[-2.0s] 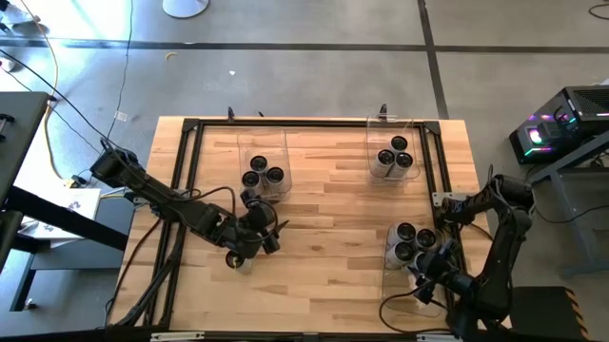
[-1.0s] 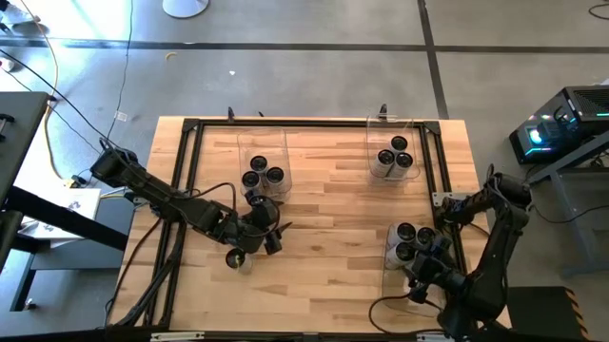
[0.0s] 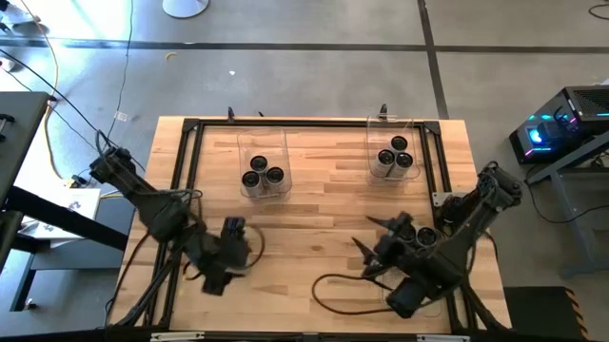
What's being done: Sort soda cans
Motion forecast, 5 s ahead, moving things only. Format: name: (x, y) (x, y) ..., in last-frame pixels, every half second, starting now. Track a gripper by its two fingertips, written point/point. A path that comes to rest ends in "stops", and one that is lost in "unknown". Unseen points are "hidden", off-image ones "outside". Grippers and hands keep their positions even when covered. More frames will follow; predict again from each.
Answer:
silver can with black top: hidden hidden hidden hidden (278, 270) hidden hidden hidden hidden (300, 233) (297, 214)
robot's left gripper: (252, 251)/(246, 273) (243, 253)/(235, 275) (245, 247)/(238, 270) (246, 249)/(235, 269) (261, 252)/(253, 268) (305, 226)/(298, 242) (312, 224)/(302, 242) (307, 223)/(298, 242) (290, 218)/(281, 237) (287, 221)/(282, 242) (297, 217)/(293, 237)
robot's right gripper: (354, 237)/(366, 218) (343, 248)/(352, 227) (342, 248)/(352, 227) (342, 249)/(352, 228) (342, 250)/(351, 229) (352, 256)/(358, 236) (339, 257)/(343, 238) (331, 254)/(333, 235) (323, 245)/(327, 227) (318, 250)/(321, 231) (327, 245)/(331, 224)

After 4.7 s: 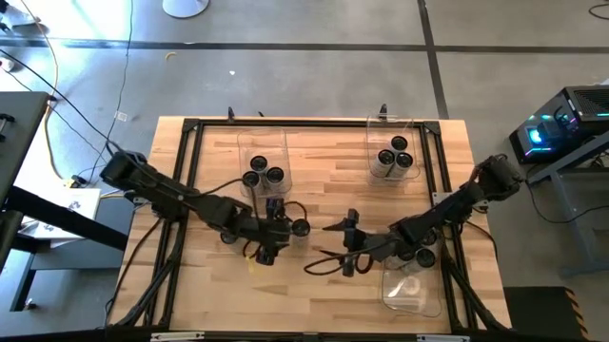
silver can with black top: (300, 233) (295, 201) (290, 170) (285, 139) (275, 147) (271, 157) (269, 163) (269, 168) stops
robot's left gripper: (293, 221)/(289, 242) (303, 220)/(298, 241) (309, 222)/(307, 238) (284, 125)/(293, 141) (267, 134)/(276, 145) (266, 151)/(274, 161) (266, 155)/(275, 169) (269, 155)/(278, 170) (270, 168)/(274, 192) (234, 253)/(233, 276) (207, 248)/(212, 264)
robot's right gripper: (320, 251)/(323, 230) (330, 246)/(333, 225) (334, 246)/(339, 225) (342, 247)/(348, 226) (342, 247)/(348, 226) (342, 247)/(348, 226) (341, 245)/(348, 224) (342, 245)/(348, 224) (336, 254)/(339, 230) (331, 250)/(332, 227) (339, 235)/(343, 210)

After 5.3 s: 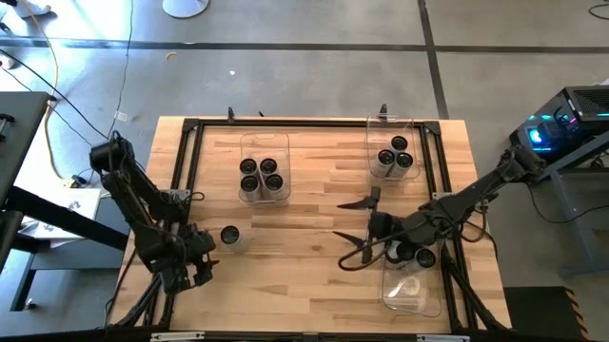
silver can with black top: (233, 239) (236, 239) (251, 243) (263, 248) (273, 252) (289, 253) (301, 241) (304, 237) (304, 240) stops
robot's left gripper: (213, 246)/(218, 261) (227, 234)/(232, 249) (253, 261)/(254, 277) (246, 246)/(249, 261) (271, 260)/(270, 276) (283, 253)/(283, 268) (294, 235)/(296, 250) (292, 247)/(291, 263) (291, 241)/(291, 257) (295, 234)/(298, 250) (289, 223)/(294, 239)
robot's right gripper: (334, 231)/(337, 208) (331, 233)/(334, 210) (332, 233)/(335, 211) (325, 241)/(327, 220) (322, 241)/(323, 220) (309, 268)/(304, 246) (298, 247)/(299, 227) (299, 245)/(300, 226) (308, 247)/(308, 226) (308, 230)/(314, 212) (322, 248)/(324, 230)

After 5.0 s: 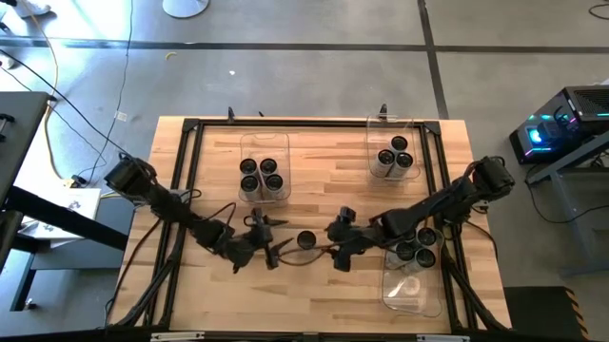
silver can with black top: (306, 244) (306, 244) (307, 245) (308, 245) (308, 243) (308, 241) (322, 216) (358, 158) (376, 133) (380, 140) (382, 145)
robot's left gripper: (289, 223)/(294, 239) (294, 239)/(297, 254) (287, 225)/(292, 240) (294, 235)/(297, 250) (299, 233)/(302, 248) (299, 233)/(302, 248) (299, 234)/(302, 249) (298, 234)/(301, 250) (299, 232)/(302, 247) stops
robot's right gripper: (322, 248)/(324, 230) (313, 232)/(319, 215) (325, 254)/(328, 237) (316, 252)/(317, 233) (306, 249)/(308, 229) (304, 247)/(306, 227) (306, 239)/(310, 223) (356, 153)/(368, 140) (373, 128)/(386, 121) (375, 138)/(388, 131) (378, 142)/(391, 135)

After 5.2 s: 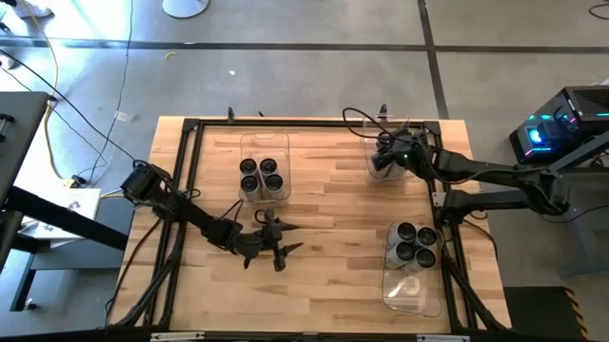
robot's left gripper: (299, 228)/(303, 243) (299, 228)/(303, 243) (299, 228)/(303, 243) (299, 228)/(303, 243) (299, 228)/(303, 243) (299, 228)/(303, 243) (299, 228)/(303, 243) (306, 227)/(309, 243) (298, 194)/(302, 211) (291, 211)/(292, 229) (281, 233)/(281, 252)
robot's right gripper: (377, 144)/(390, 137) (377, 144)/(390, 138) (374, 148)/(388, 140) (375, 139)/(389, 129) (401, 142)/(418, 135) (391, 148)/(407, 141) (389, 146)/(404, 138) (396, 141)/(410, 132) (386, 179)/(391, 164) (379, 223)/(375, 201) (392, 288)/(390, 263)

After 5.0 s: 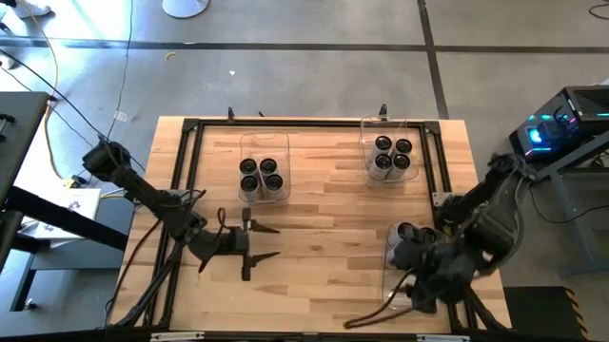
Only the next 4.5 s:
silver can with black top: hidden (420, 261) (420, 261) (420, 261) (419, 261) (411, 254) (394, 244) (382, 238) (379, 238) (378, 240)
silver can with black top: (402, 235) (402, 235) (402, 235) (402, 235) (402, 234) (396, 228) (379, 219) (368, 215) stops
silver can with black top: (421, 241) (421, 241) (421, 241) (421, 241) (421, 241) (415, 235) (398, 225) (387, 220) stops
silver can with black top: (400, 256) (400, 256) (400, 256) (400, 256) (399, 254) (392, 247) (375, 237) (364, 233) (360, 232) (359, 233)
clear plastic bin: (413, 271) (413, 271) (413, 271) (413, 271) (412, 270) (404, 263) (386, 253) (375, 247) (371, 247) (370, 246)
robot's left gripper: (281, 233)/(281, 252) (285, 233)/(288, 250) (296, 251)/(299, 270) (304, 268)/(305, 288) stops
robot's right gripper: (392, 288)/(390, 263) (419, 340)/(419, 315) (410, 317)/(411, 306) (388, 312)/(389, 302) (389, 311)/(391, 303) (375, 295)/(376, 293) (357, 283)/(358, 281) (348, 279)/(348, 277) (339, 287)/(341, 275) (377, 300)/(375, 286)

